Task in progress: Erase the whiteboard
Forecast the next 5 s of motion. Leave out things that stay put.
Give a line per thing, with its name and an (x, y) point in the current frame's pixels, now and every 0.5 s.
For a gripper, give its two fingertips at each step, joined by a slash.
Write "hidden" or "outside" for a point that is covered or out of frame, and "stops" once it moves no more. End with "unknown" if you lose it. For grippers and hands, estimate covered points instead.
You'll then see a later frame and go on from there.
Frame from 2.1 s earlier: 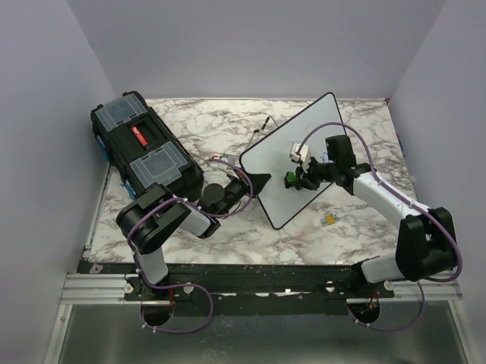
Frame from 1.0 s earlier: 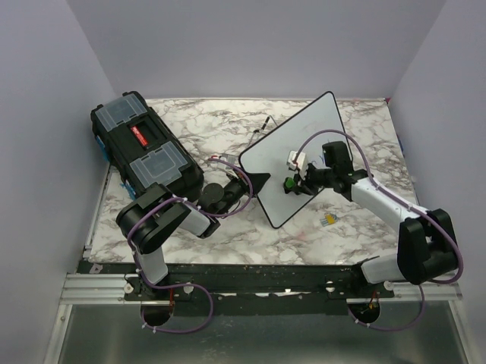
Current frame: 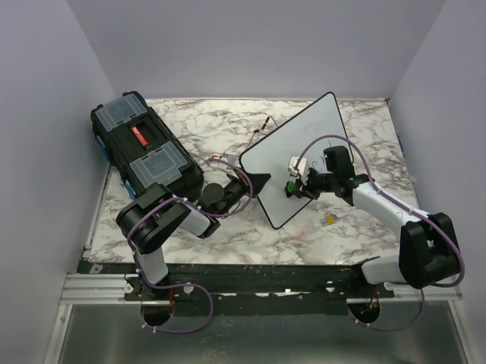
green and black eraser: (292, 189) (293, 181) (293, 183) (293, 174) (300, 191) (297, 195) (300, 196) (296, 200) (299, 195) (302, 189) (301, 187)
robot's right gripper: (293, 191)/(294, 188) (297, 179)/(298, 176) (295, 188)/(296, 185) (301, 167)/(302, 164) (300, 198)/(300, 195) (301, 197)/(301, 194) (312, 190)/(314, 188) (299, 202)/(300, 199) (315, 196)/(316, 193) (301, 199)/(302, 196) (310, 189)/(311, 187)

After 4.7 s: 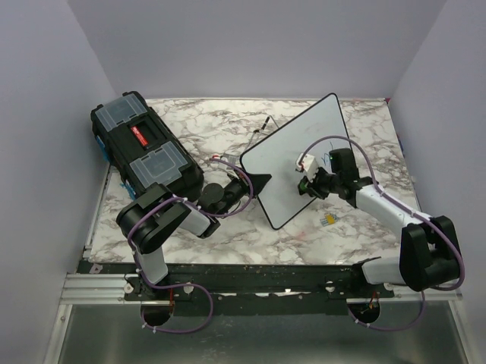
green and black eraser: (304, 187) (299, 187) (300, 185) (305, 182) (304, 176) (303, 174) (303, 166) (301, 168) (304, 165) (309, 175) (312, 184)
robot's right gripper: (307, 188)/(309, 186) (302, 201)/(303, 198) (307, 177)/(308, 174) (304, 187)/(305, 184) (305, 175)/(307, 172) (306, 181)/(307, 178) (303, 162)/(305, 159) (304, 177)/(306, 174) (303, 160)/(305, 157) (309, 187)/(311, 184) (316, 184)/(317, 182)

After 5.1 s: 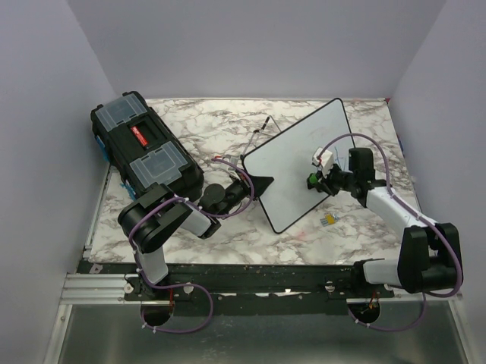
green and black eraser: (313, 181) (311, 182) (308, 183) (307, 186) (305, 190) (304, 194) (320, 175) (318, 174) (325, 187) (323, 178) (329, 184)
robot's right gripper: (314, 184)/(316, 181) (314, 195)/(315, 192) (316, 184)/(317, 182) (309, 195)/(310, 192) (319, 181)/(320, 179) (306, 195)/(307, 192) (322, 174)/(323, 172) (318, 182)/(319, 179) (327, 184)/(329, 182) (324, 182)/(325, 179) (333, 189)/(335, 187)

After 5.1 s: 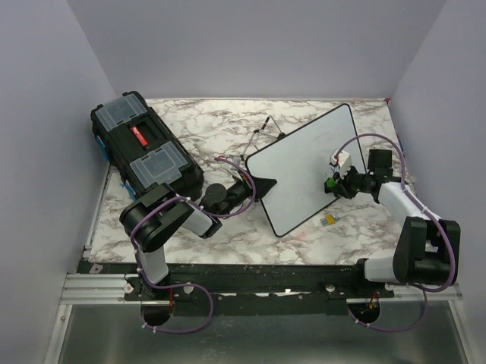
green and black eraser: (330, 186) (318, 184) (328, 177) (328, 189) (331, 182) (323, 180) (336, 177) (328, 186) (333, 174) (331, 185) (332, 176)
robot's right gripper: (332, 188)/(333, 186) (320, 186)/(322, 183) (330, 180)/(332, 178) (330, 189)/(332, 187) (333, 184)/(334, 182) (325, 184)/(327, 181) (337, 180)/(339, 178) (327, 196)/(329, 194) (337, 167)/(339, 165) (332, 202)/(333, 200) (334, 167)/(336, 165)

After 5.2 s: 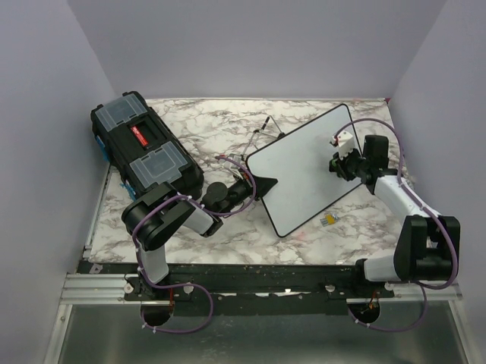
green and black eraser: (336, 165) (339, 184) (337, 167) (333, 165) (337, 183) (330, 169) (331, 180) (330, 185) (340, 172) (339, 175) (339, 166)
robot's right gripper: (338, 168)/(340, 166) (342, 192)/(344, 189) (340, 168)/(342, 166) (332, 167)/(335, 165) (338, 187)/(340, 185) (332, 172)/(334, 170) (343, 175)/(346, 173) (331, 187)/(333, 185) (341, 162)/(344, 160) (340, 188)/(342, 186) (339, 158)/(341, 157)

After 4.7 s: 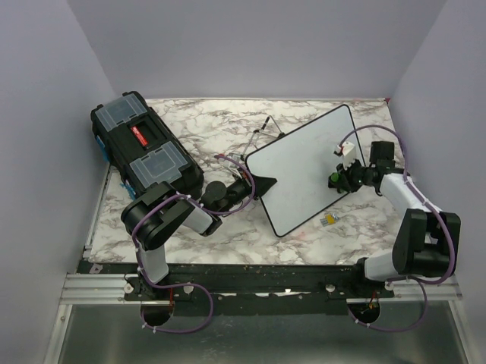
green and black eraser: (335, 180) (341, 156) (336, 176) (342, 168) (344, 174) (344, 166) (348, 169) (348, 184) (354, 181) (354, 183) (350, 189)
robot's right gripper: (336, 184)/(338, 182) (343, 160)/(345, 158) (338, 193)/(340, 191) (341, 164)/(343, 162) (351, 176)/(354, 175) (339, 174)/(342, 172) (357, 168)/(360, 167) (346, 191)/(348, 189) (364, 181)/(367, 180) (341, 193)/(343, 192) (367, 183)/(370, 183)

